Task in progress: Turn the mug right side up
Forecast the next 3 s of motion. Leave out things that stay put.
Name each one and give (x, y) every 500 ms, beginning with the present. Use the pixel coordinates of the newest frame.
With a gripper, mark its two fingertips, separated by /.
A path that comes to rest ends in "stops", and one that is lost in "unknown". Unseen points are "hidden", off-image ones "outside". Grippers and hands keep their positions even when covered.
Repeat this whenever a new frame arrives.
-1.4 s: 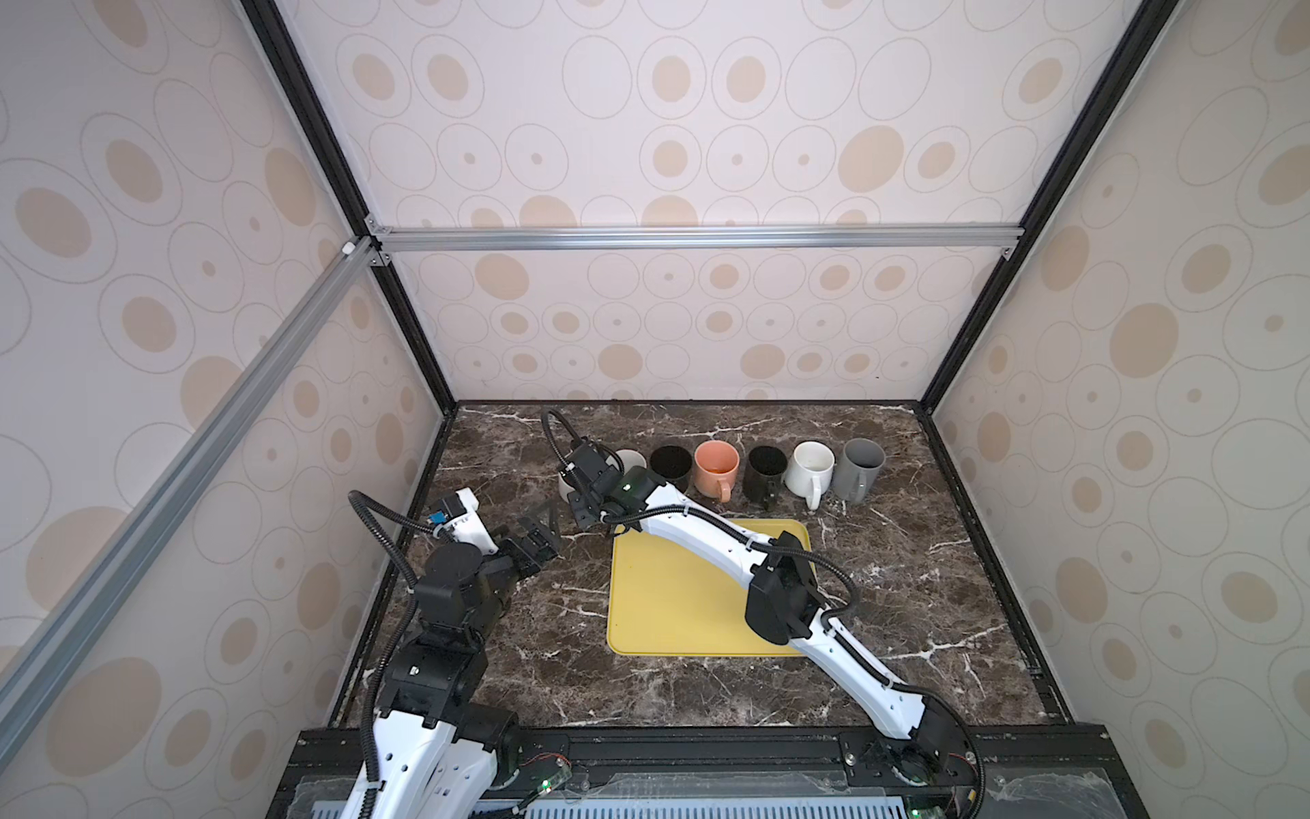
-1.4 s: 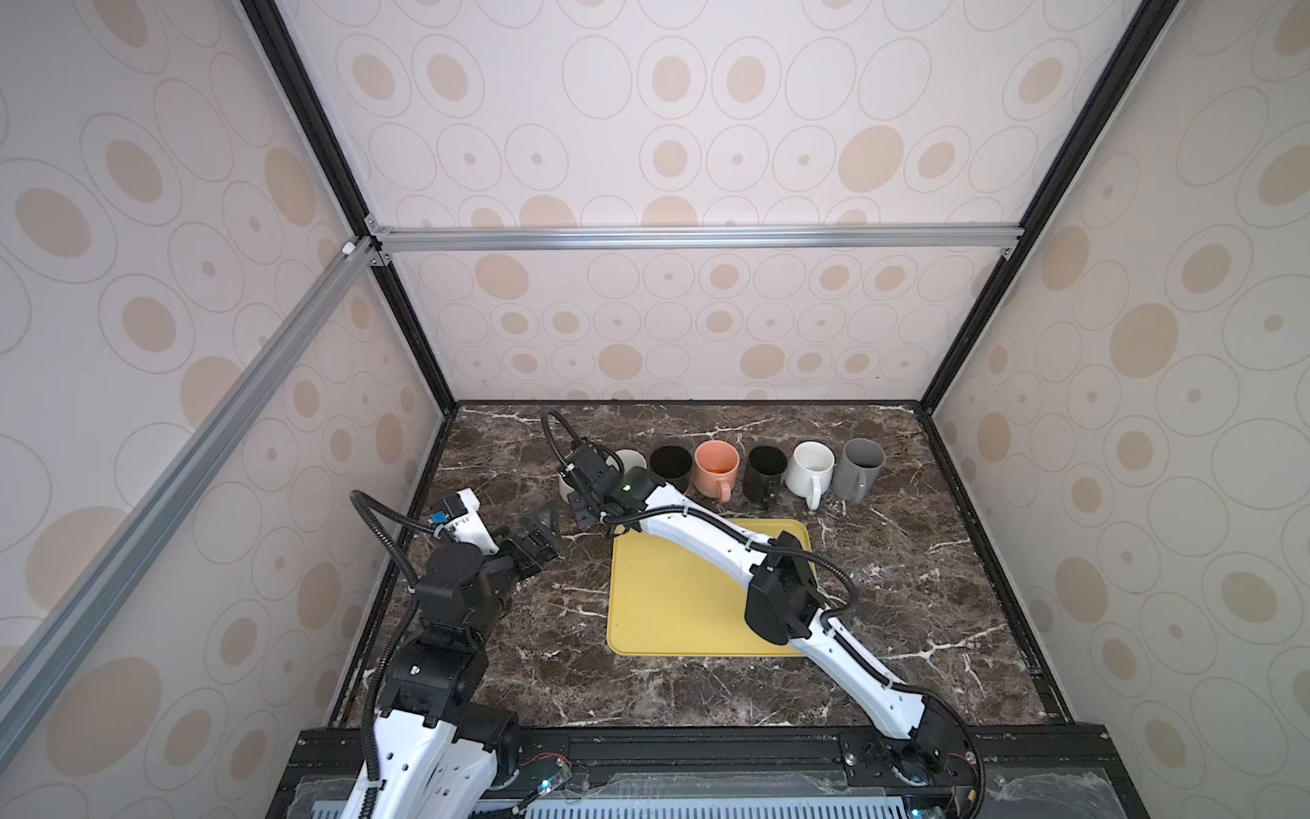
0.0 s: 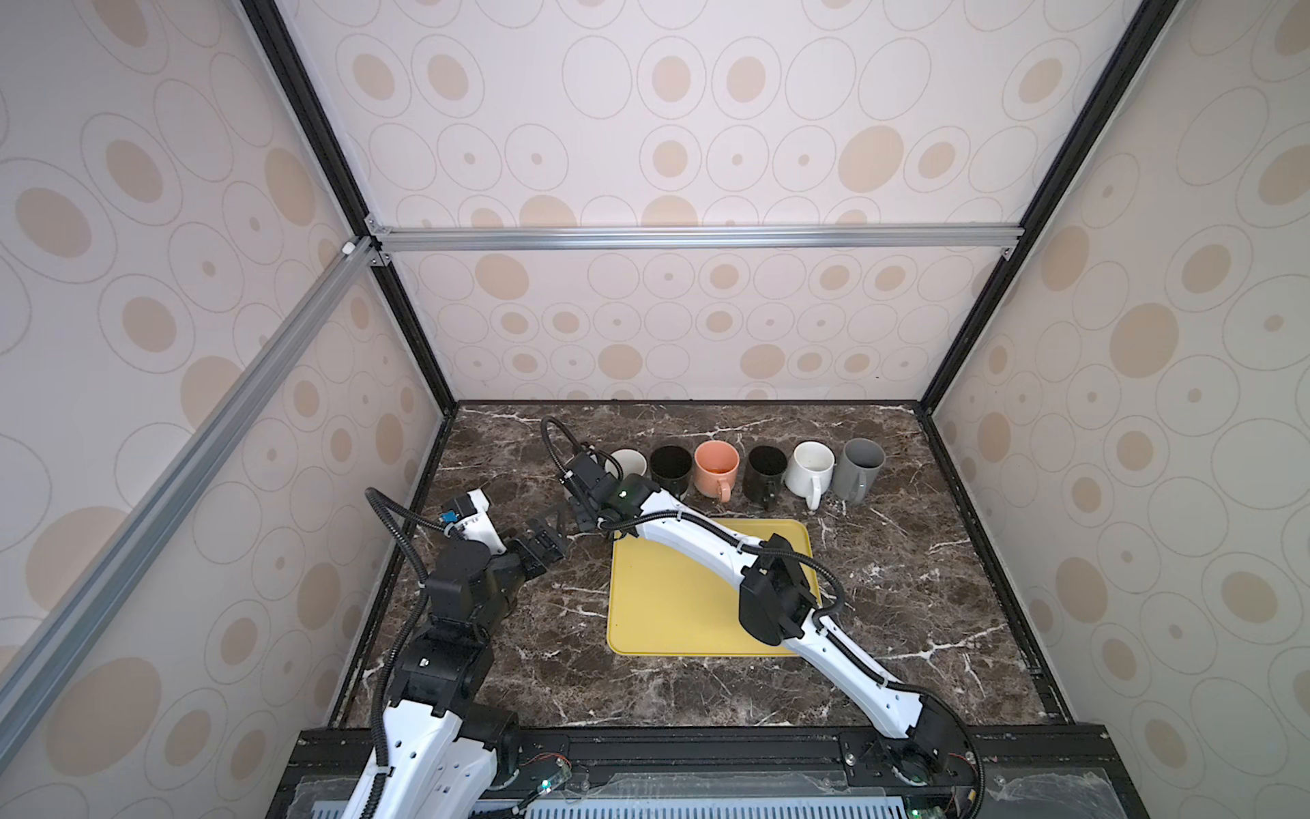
right gripper: (571, 493)/(587, 485) (571, 492)/(587, 484) (595, 494)/(611, 484) (624, 498)/(641, 485) (772, 504)/(788, 493) (825, 530)/(843, 524) (833, 526)/(858, 524)

